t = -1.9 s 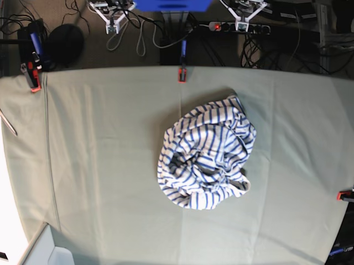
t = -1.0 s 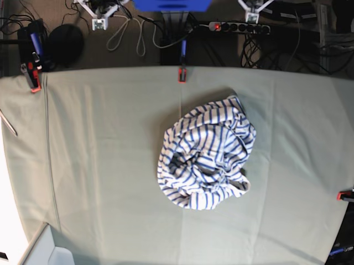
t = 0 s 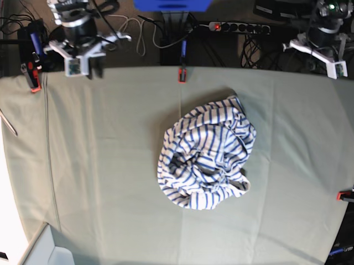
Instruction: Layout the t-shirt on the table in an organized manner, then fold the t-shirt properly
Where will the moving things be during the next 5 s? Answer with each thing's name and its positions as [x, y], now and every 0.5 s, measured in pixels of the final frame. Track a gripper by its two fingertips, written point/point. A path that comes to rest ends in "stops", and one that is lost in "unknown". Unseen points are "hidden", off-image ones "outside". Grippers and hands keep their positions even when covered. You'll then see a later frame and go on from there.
blue and white striped t-shirt: [206, 155] [206, 155] [206, 155] [206, 155] [166, 150] [132, 142] [129, 140] [129, 140] [162, 133] [199, 127] [206, 126]
robot's left gripper: [311, 66]/[309, 67] [309, 70]/[284, 69] [317, 66]/[291, 67] [319, 72]/[294, 73] [316, 87]/[291, 90] [259, 105]/[233, 105] [216, 105]/[191, 101] [196, 109]/[172, 103] [240, 115]/[239, 115] [306, 123]/[304, 123] [300, 115]/[299, 115]
robot's right gripper: [102, 75]/[94, 76] [154, 139]/[136, 143] [175, 171]/[156, 177] [185, 166]/[167, 174] [86, 173]/[85, 173] [45, 123]/[44, 122] [64, 115]/[50, 111] [65, 111]/[51, 107] [65, 113]/[52, 109] [120, 127]/[101, 127] [193, 140]/[172, 149]

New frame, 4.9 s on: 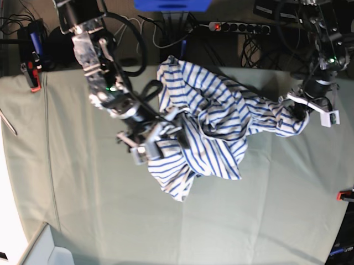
blue and white striped t-shirt: [206, 126] [206, 126] [189, 134] [186, 135] [191, 130] [195, 140] [195, 157] [195, 156] [196, 156] [202, 154] [198, 160]
robot's left gripper: [300, 115]/[299, 116] [298, 109]/[297, 110] [305, 108]/[304, 109] [316, 119]/[314, 119] [323, 114]/[322, 114] [329, 194]/[327, 195] [310, 198]/[293, 208] [278, 122]/[257, 131] [263, 123]/[255, 127] [288, 122]/[287, 123] [323, 131]/[322, 131]
robot's right gripper: [187, 145]/[164, 153] [188, 133]/[174, 140] [109, 179]/[108, 179] [46, 129]/[45, 129] [54, 108]/[53, 107] [84, 172]/[83, 172] [83, 164]/[82, 164] [84, 148]/[83, 148] [85, 140]/[84, 140] [82, 131]/[81, 131] [85, 130]/[83, 130]

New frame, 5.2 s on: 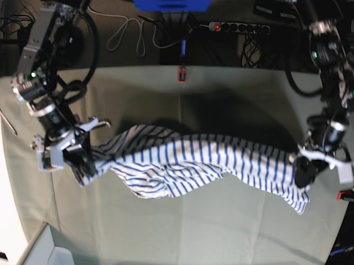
blue and white striped t-shirt: [195, 164] [201, 213] [160, 257] [155, 255] [174, 200] [179, 180] [184, 162] [188, 159] stops
robot's left gripper: [302, 179]/[301, 180] outside outside outside [316, 197]/[315, 198] [329, 154]/[328, 154] [328, 120]/[327, 120] [331, 104]/[331, 104] [331, 98]/[330, 98] stops
robot's right gripper: [92, 170]/[91, 170] outside outside [28, 255]/[27, 255] [55, 150]/[54, 150] [69, 117]/[68, 117] [83, 91]/[82, 91] [88, 79]/[86, 79] [73, 76]/[61, 77] [91, 104]/[77, 105] [101, 98]/[92, 98]

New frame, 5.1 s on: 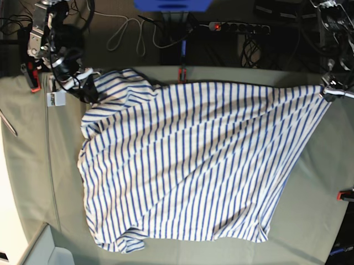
blue and white striped t-shirt: [189, 157] [187, 153] [187, 148] [187, 148] [187, 148] [187, 144] [187, 137] [187, 132] [187, 135] [185, 149] [184, 154]
robot's left gripper: [329, 97]/[328, 98] [329, 99]/[329, 99] [325, 81]/[324, 82] [321, 78]/[321, 78] [321, 79]/[321, 79] [321, 79]/[321, 80] [321, 78]/[320, 79] [349, 76]/[348, 77] [343, 76]/[342, 76] [328, 107]/[327, 107] [325, 142]/[324, 142]
robot's right gripper: [97, 97]/[91, 97] [61, 93]/[60, 93] [28, 71]/[27, 71] [55, 83]/[45, 83] [73, 79]/[57, 78] [86, 73]/[71, 72] [46, 68]/[45, 68] [39, 67]/[37, 67] [45, 75]/[44, 74] [48, 103]/[47, 103] [53, 129]/[52, 128]

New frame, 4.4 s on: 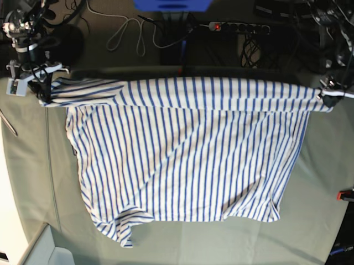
blue and white striped t-shirt: [185, 148] [184, 153] [183, 158] [183, 160] [183, 160] [183, 160] [183, 160] [182, 163] [181, 166] [180, 170] [180, 156]
robot's left gripper: [330, 101]/[329, 102] [326, 139]/[325, 140] [314, 160]/[314, 161] [316, 156]/[307, 163] [319, 128]/[303, 138] [307, 119]/[293, 129] [301, 122]/[298, 124] [299, 122]/[298, 123] [314, 129]/[313, 130] [321, 155]/[320, 156] [321, 116]/[319, 117]
robot's right gripper: [47, 98]/[46, 98] [51, 125]/[50, 125] [59, 140]/[58, 139] [65, 142]/[55, 140] [62, 126]/[49, 125] [63, 120]/[50, 119] [73, 107]/[60, 106] [87, 108]/[75, 107] [61, 124]/[58, 124] [41, 147]/[38, 147] [38, 117]/[36, 117]

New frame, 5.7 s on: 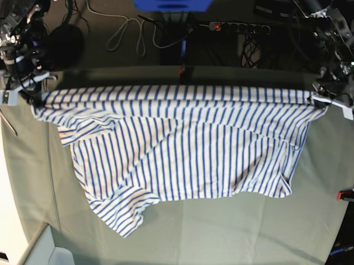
blue and white striped t-shirt: [180, 145] [179, 139] [178, 135] stops
robot's left gripper: [324, 103]/[322, 103] [316, 83]/[315, 84] [314, 82]/[313, 82] [311, 82]/[301, 85] [315, 76]/[298, 81] [338, 92]/[321, 99] [324, 153]/[306, 160] [297, 179]/[280, 187] [303, 169]/[287, 179] [289, 173]/[273, 180] [291, 173]/[287, 174]
robot's right gripper: [34, 104]/[32, 103] [36, 93]/[33, 93] [51, 85]/[40, 85] [51, 78]/[36, 78] [42, 79]/[27, 80] [46, 100]/[30, 100] [77, 149]/[61, 150] [84, 159]/[69, 160] [84, 159]/[69, 160] [88, 166]/[73, 166] [98, 176]/[84, 177]

